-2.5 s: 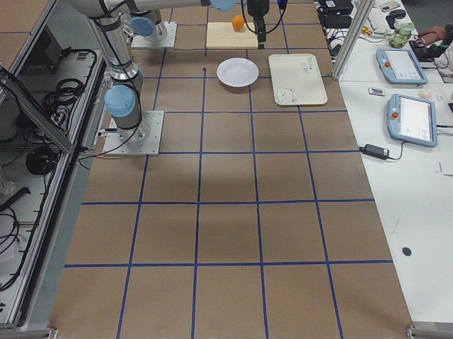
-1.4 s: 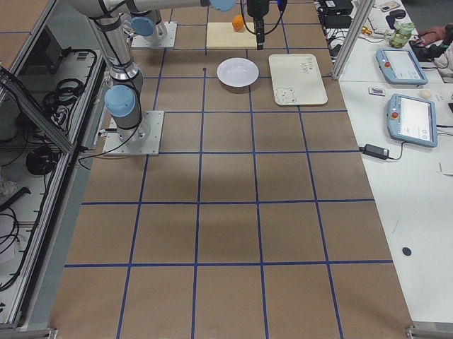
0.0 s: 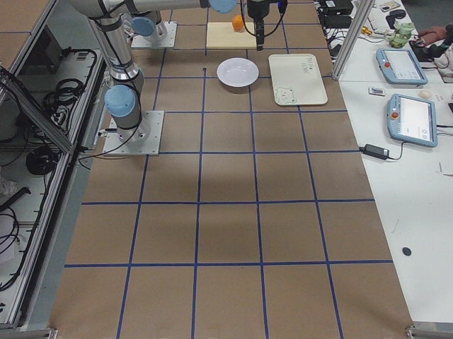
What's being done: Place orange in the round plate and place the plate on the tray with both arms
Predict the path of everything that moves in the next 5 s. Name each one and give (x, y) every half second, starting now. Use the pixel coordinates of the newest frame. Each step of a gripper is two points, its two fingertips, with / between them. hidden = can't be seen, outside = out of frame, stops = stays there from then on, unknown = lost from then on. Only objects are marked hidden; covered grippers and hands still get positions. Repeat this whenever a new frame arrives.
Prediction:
orange: (238, 23) (238, 23) (238, 23) (238, 23) (239, 23) (240, 31) (240, 44) (235, 58) (232, 68) stops
robot's left gripper: outside outside (242, 6)/(240, 15) (242, 14)/(238, 23) (241, 17)/(238, 24) (245, 20)/(244, 27) (239, 41)/(241, 48) (232, 59)/(236, 66) (235, 57)/(240, 65) (241, 27)/(245, 36) outside/(241, 6)
robot's right gripper: (259, 35)/(260, 50) (259, 35)/(260, 50) (258, 35)/(260, 50) (258, 35)/(260, 50) (257, 36)/(259, 51) (257, 36)/(258, 51) (257, 36)/(258, 51) (257, 36)/(259, 51) (257, 36)/(258, 51) (258, 35)/(259, 51) (257, 41)/(256, 59)

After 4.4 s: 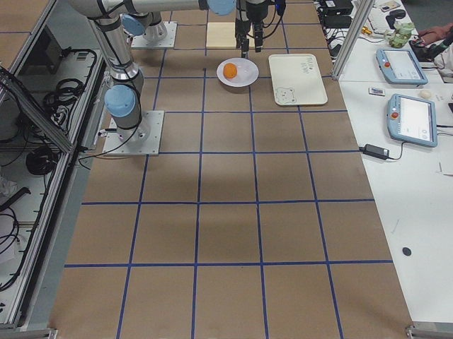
robot's left gripper: (241, 37)/(245, 46) (238, 2)/(241, 11) outside outside stops
robot's right gripper: (258, 36)/(259, 51) (257, 37)/(257, 55) (252, 56)/(251, 74) (247, 69)/(247, 86) (245, 70)/(244, 87) (245, 70)/(244, 87) (243, 71)/(242, 87) (240, 71)/(239, 87) (239, 72)/(237, 86) (238, 76)/(238, 82) (238, 78)/(238, 80)

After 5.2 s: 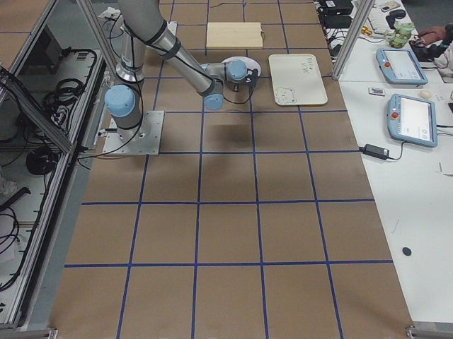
white round plate: (241, 71) (242, 69) (253, 66) (278, 59) (289, 61) (296, 66) (303, 72) stops
robot's right gripper: (239, 78)/(238, 79) (239, 77)/(238, 79) (247, 73)/(246, 75) (271, 65)/(270, 67) (291, 70)/(290, 71) (298, 73)/(297, 75) (300, 79)/(299, 81) (301, 80)/(299, 85) (305, 76)/(299, 92) (293, 66)/(289, 82) (273, 46)/(271, 60)

